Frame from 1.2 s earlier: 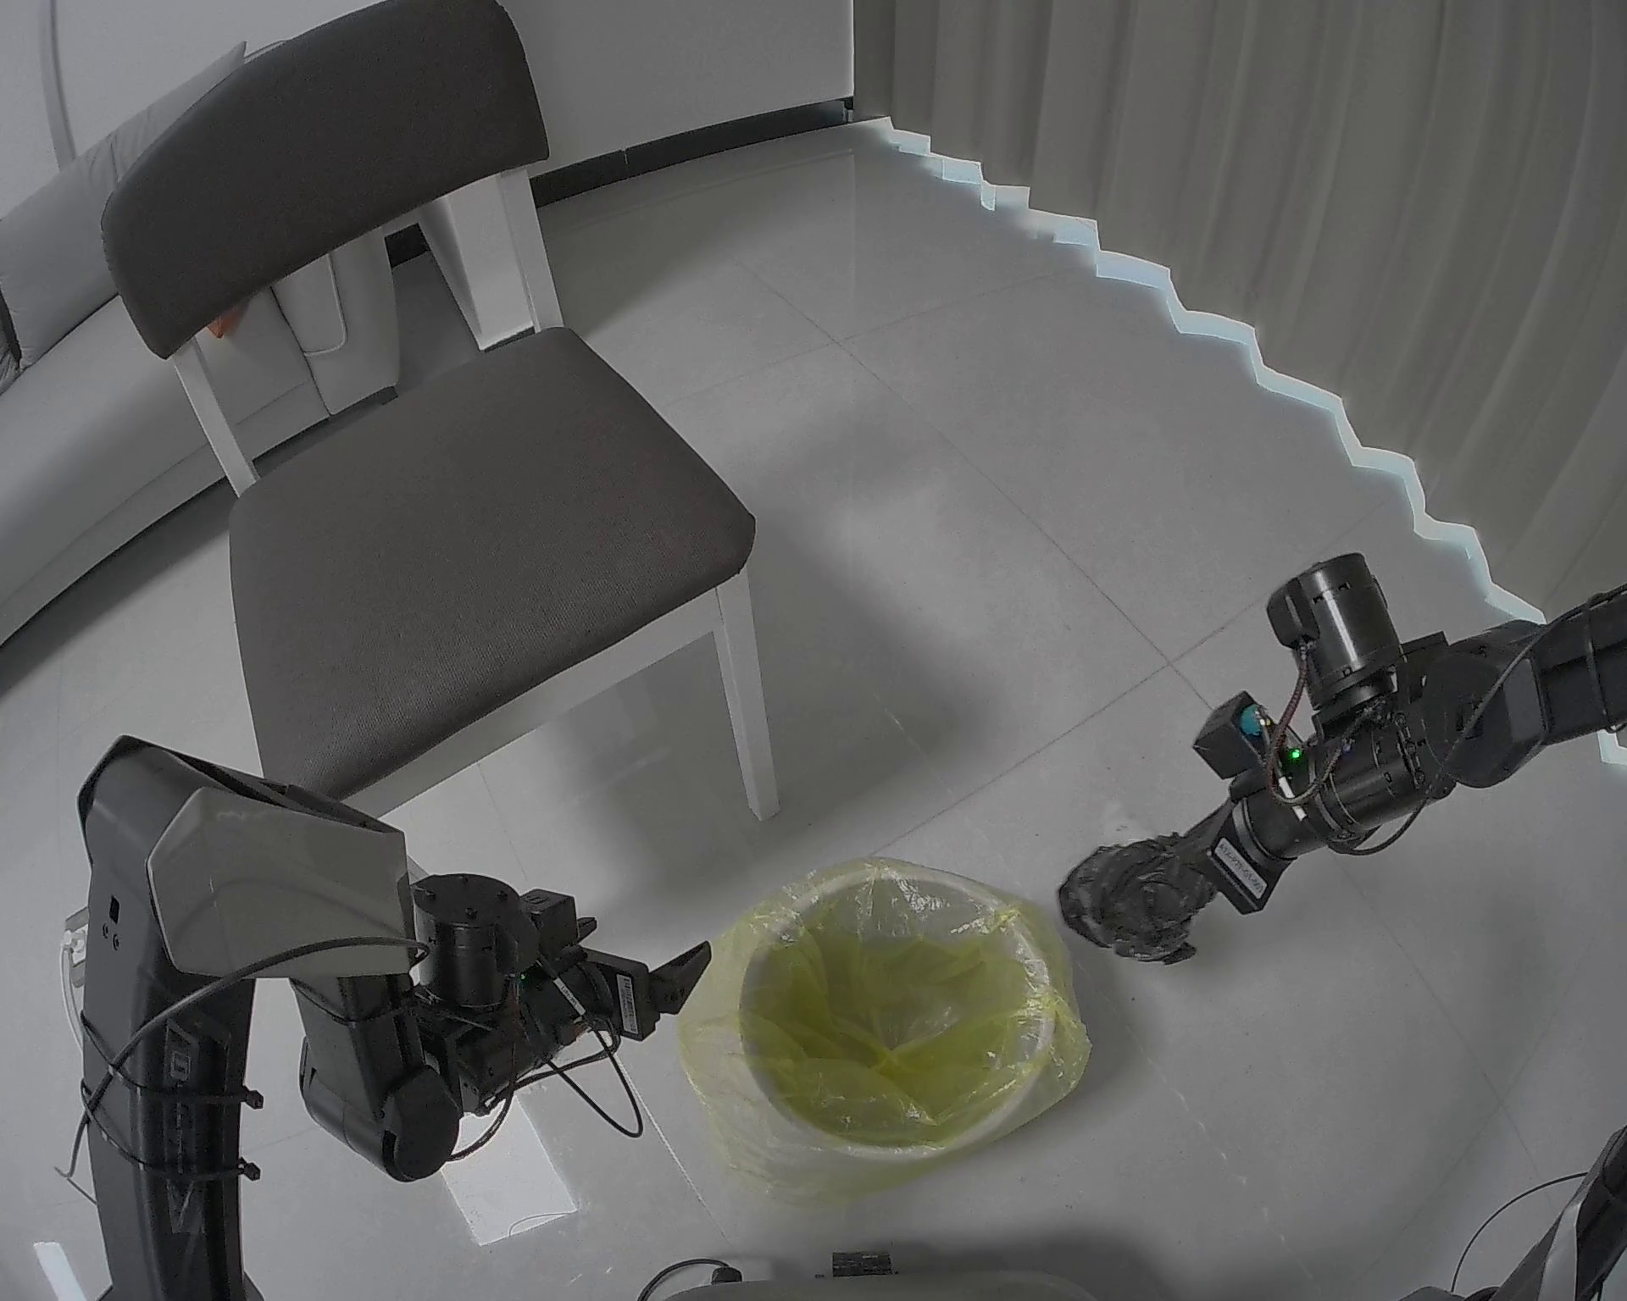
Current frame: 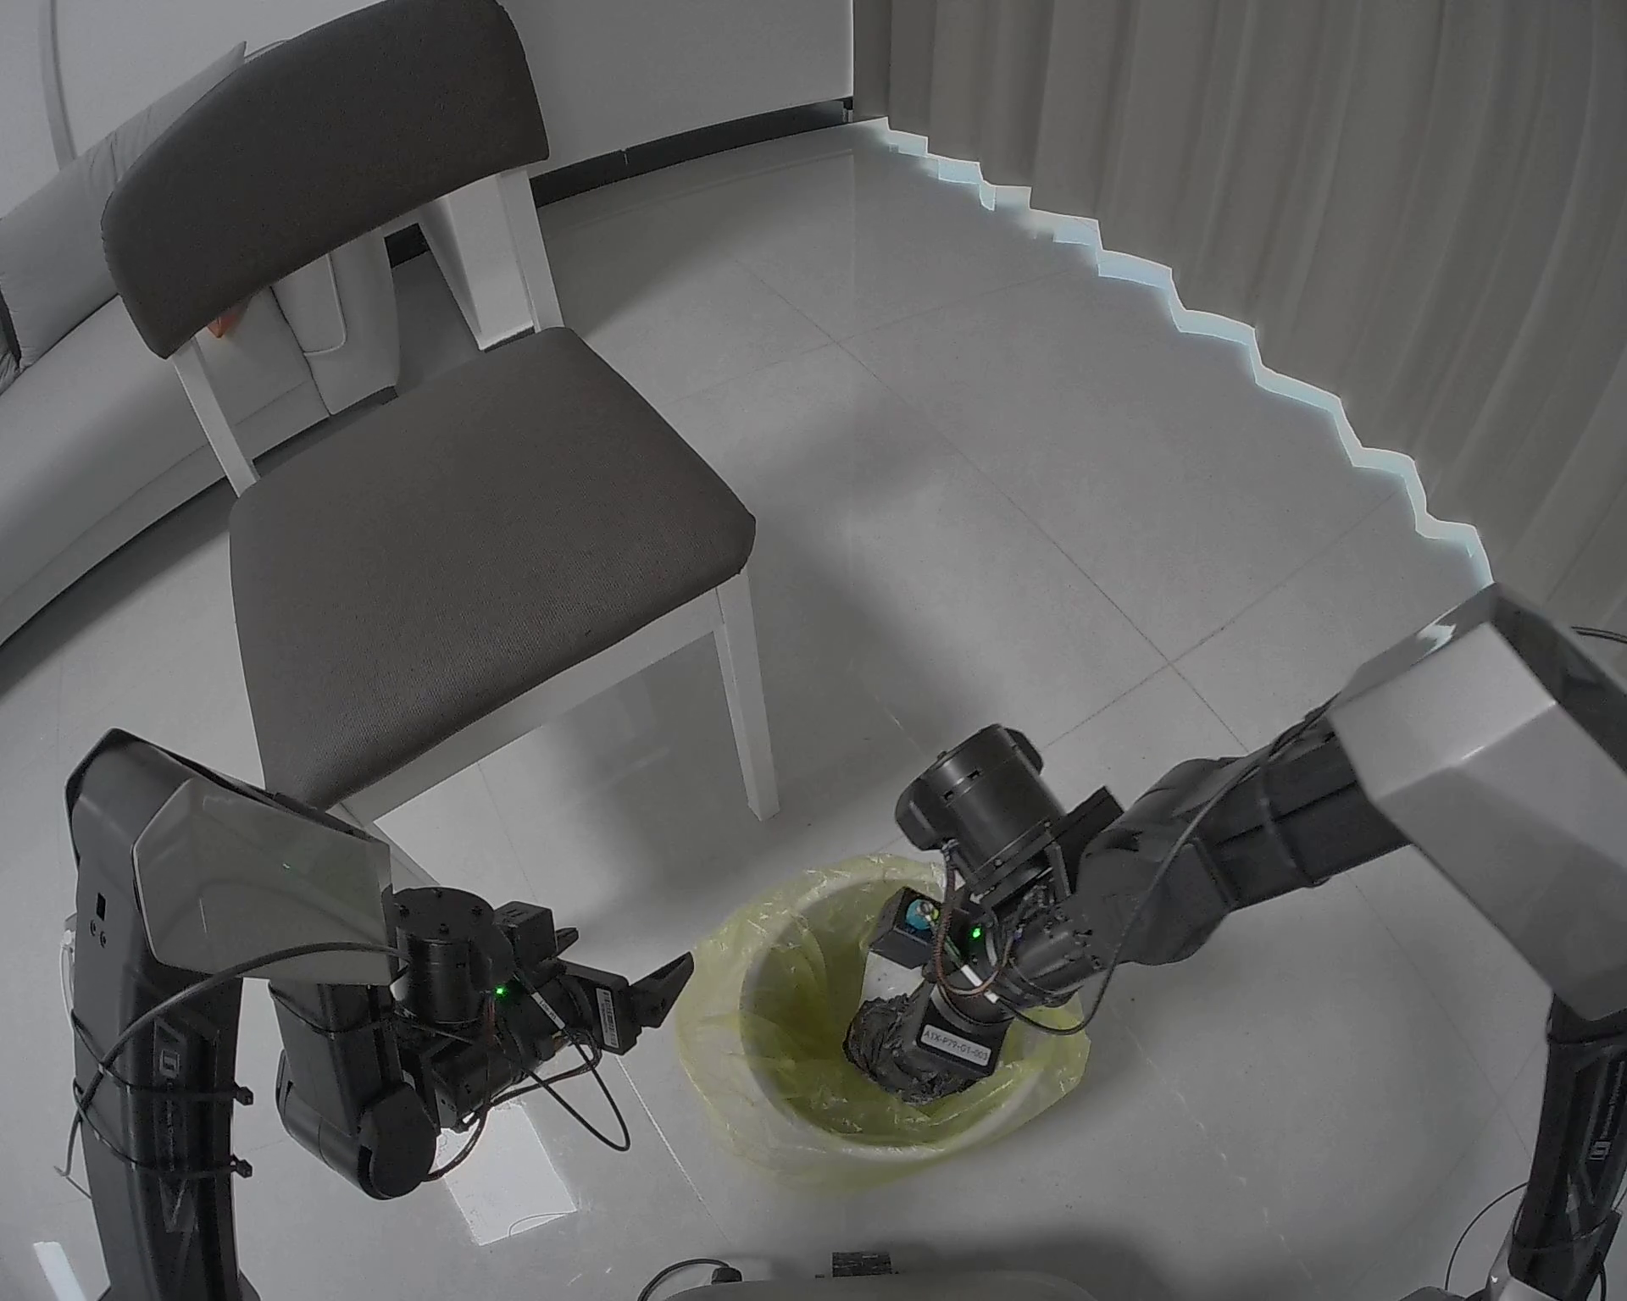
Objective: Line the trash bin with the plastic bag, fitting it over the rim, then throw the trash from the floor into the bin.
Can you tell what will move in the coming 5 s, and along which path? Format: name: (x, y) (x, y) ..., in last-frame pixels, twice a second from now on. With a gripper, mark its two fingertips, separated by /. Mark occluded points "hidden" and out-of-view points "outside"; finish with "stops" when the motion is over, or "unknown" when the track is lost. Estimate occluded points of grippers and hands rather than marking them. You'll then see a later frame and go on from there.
crumpled black plastic trash: (908, 1047) (870, 1062) stops
robot's left gripper: (580, 941)/(689, 969) (589, 947)/(698, 976) (618, 989)/(722, 1020) (645, 991)/(745, 1023) (636, 982)/(738, 1015) (613, 970)/(719, 1004) (594, 935)/(704, 969) (507, 819)/(629, 850) (317, 748)/(442, 781) (124, 900)/(222, 964) (141, 1105)/(249, 1195)
robot's right gripper: (912, 1013)/(916, 1002) (897, 1054)/(950, 938) (1112, 978)/(1172, 876) (1126, 993)/(1185, 895) (1087, 1017)/(1143, 926) (1049, 1019)/(1101, 932) (1124, 994)/(1180, 909) (1239, 822)/(1322, 743) (1430, 706)/(1525, 656) (1597, 896)/outside (1543, 1103)/(1613, 1018)

